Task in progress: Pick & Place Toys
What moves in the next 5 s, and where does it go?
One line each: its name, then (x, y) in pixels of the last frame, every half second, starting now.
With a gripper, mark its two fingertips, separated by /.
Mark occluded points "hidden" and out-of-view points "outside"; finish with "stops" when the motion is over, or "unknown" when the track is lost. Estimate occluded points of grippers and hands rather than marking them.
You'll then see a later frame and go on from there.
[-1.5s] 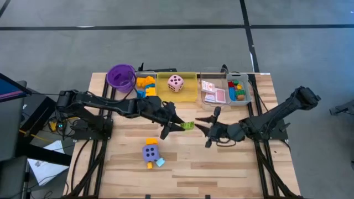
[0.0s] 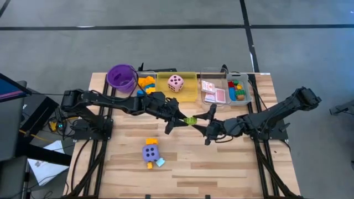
lime green block: (190, 121) (195, 112) (200, 103) hidden hidden hidden hidden hidden hidden hidden hidden
small yellow block: (150, 165) (150, 165) (150, 165) (150, 165) (150, 165) (150, 165) (150, 165) (151, 167) (151, 170) stops
robot's left gripper: (188, 119)/(188, 123) (190, 115)/(190, 120) (184, 97)/(185, 106) (175, 90)/(176, 100) (167, 99)/(169, 108) (164, 106)/(166, 114) (172, 125)/(171, 136) (156, 126)/(156, 136) (148, 130)/(149, 140) (146, 139)/(147, 149) (149, 138)/(152, 146)
robot's right gripper: (192, 125)/(193, 117) (192, 122)/(193, 117) (198, 105)/(200, 101) (218, 88)/(222, 86) (235, 88)/(240, 87) (222, 93)/(232, 89) (193, 118)/(199, 109) (180, 124)/(186, 115) (174, 125)/(179, 116) (174, 126)/(178, 117) (175, 128)/(179, 119)

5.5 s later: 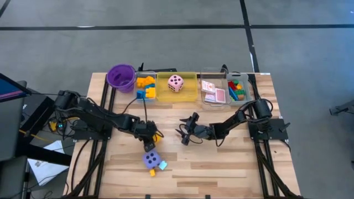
large yellow-orange block: (155, 138) (151, 107) (145, 91) (142, 94) stops
purple die: (152, 159) (152, 159) (152, 159) (152, 159) (152, 159) (152, 159) (152, 159) (152, 159) (154, 154) (154, 142) (151, 135)
robot's left gripper: (152, 139)/(153, 142) (152, 111)/(155, 114) (140, 87)/(144, 88) (140, 91)/(150, 98) (160, 123)/(160, 134) (148, 141)/(150, 152) (145, 142)/(149, 151) (149, 153)/(152, 161) (153, 161)/(155, 169) (152, 139)/(154, 148) (155, 140)/(156, 148)
robot's right gripper: (175, 129)/(180, 120) (175, 129)/(179, 120) (172, 125)/(175, 115) (171, 126)/(174, 117) (171, 139)/(172, 128) (173, 147)/(170, 136) (170, 139)/(167, 128) (169, 142)/(166, 128) (168, 142)/(166, 128) (167, 141)/(165, 126) (166, 138)/(165, 123)

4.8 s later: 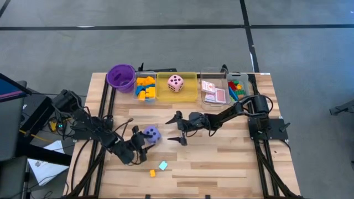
robot's left gripper: (153, 136)/(155, 144) (151, 136)/(153, 144) (144, 133)/(146, 139) (139, 131)/(141, 134) (142, 136)/(143, 138) (143, 137)/(144, 138) (145, 135)/(145, 136) (147, 130)/(147, 131) (147, 137)/(147, 137) stops

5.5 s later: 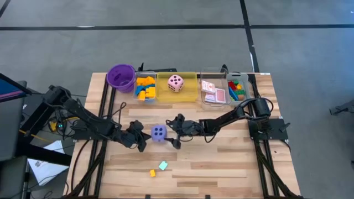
robot's left gripper: (151, 136)/(151, 136) (153, 139)/(153, 139) (152, 131)/(152, 131) (155, 128)/(155, 128) (155, 128)/(155, 128) (154, 129)/(154, 129) stops

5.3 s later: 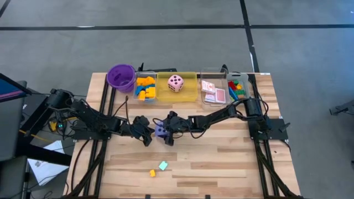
purple die: (162, 130) (171, 116) (179, 101) (188, 87) stops
robot's left gripper: (154, 131)/(154, 131) (152, 129)/(152, 129) (145, 121)/(145, 122) (145, 119)/(145, 119) (145, 118)/(145, 119) (152, 130)/(152, 130) (162, 144)/(161, 147) (165, 127)/(165, 133) (161, 123)/(160, 129) (157, 122)/(157, 129) (157, 122)/(157, 129)
robot's right gripper: (158, 134)/(160, 122) (157, 123)/(162, 111) (173, 84)/(184, 75) (179, 77)/(191, 68) (175, 102)/(184, 91) (176, 146)/(179, 130) (177, 160)/(177, 143) (174, 166)/(170, 150) (168, 172)/(161, 159) (166, 171)/(161, 162) (164, 168)/(162, 163)

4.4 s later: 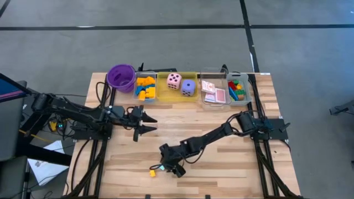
light blue block: (163, 166) (164, 165) (168, 147) (188, 119) (225, 96) (234, 88) (232, 85) stops
robot's left gripper: (157, 122)/(157, 129) (157, 122)/(157, 129) (154, 106)/(156, 113) (142, 100)/(144, 106) (142, 101)/(143, 108) (142, 102)/(143, 109) (142, 103)/(144, 109) (148, 132)/(147, 138) (142, 164)/(142, 166) (151, 167)/(148, 170) (144, 170)/(142, 175)
robot's right gripper: (167, 171)/(161, 162) (164, 168)/(162, 164) (165, 152)/(166, 146) (186, 120)/(189, 116) (226, 95)/(231, 94) (233, 89)/(240, 89) (198, 121)/(203, 113) (178, 150)/(180, 141) (176, 143)/(177, 135) (173, 131)/(176, 123) (172, 129)/(174, 121)

